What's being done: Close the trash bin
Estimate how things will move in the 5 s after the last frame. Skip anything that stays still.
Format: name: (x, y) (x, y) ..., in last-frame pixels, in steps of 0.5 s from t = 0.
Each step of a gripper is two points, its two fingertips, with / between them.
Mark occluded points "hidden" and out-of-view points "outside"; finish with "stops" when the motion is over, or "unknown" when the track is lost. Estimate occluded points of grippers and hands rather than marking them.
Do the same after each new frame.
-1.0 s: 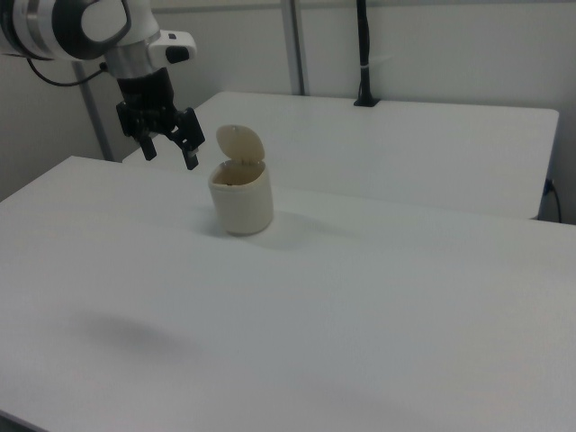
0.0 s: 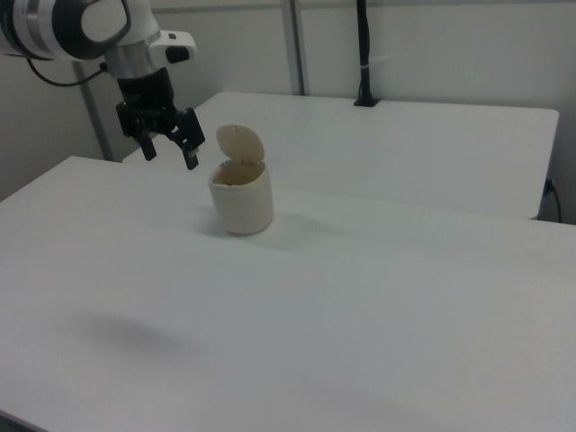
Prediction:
cream trash bin lid: (240, 144) (240, 144) (240, 144) (240, 144) (240, 144) (240, 144) (239, 148) (238, 152) (238, 157) (238, 164) (238, 170)
gripper: (193, 167)/(155, 159) (199, 165)/(157, 161) (219, 139)/(202, 136) (223, 113)/(223, 113) (236, 107)/(236, 107) (241, 117)/(240, 116) (242, 126)/(242, 126) (241, 131)/(241, 131) (238, 153)/(238, 152) (232, 175)/(232, 175) (230, 178)/(230, 178)

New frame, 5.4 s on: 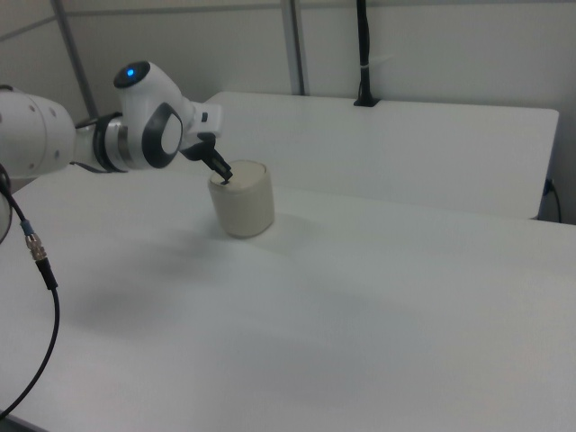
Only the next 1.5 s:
gripper: (229, 177)/(228, 177) (193, 155)/(185, 148) (149, 160)/(118, 146) (179, 167)/(138, 158)

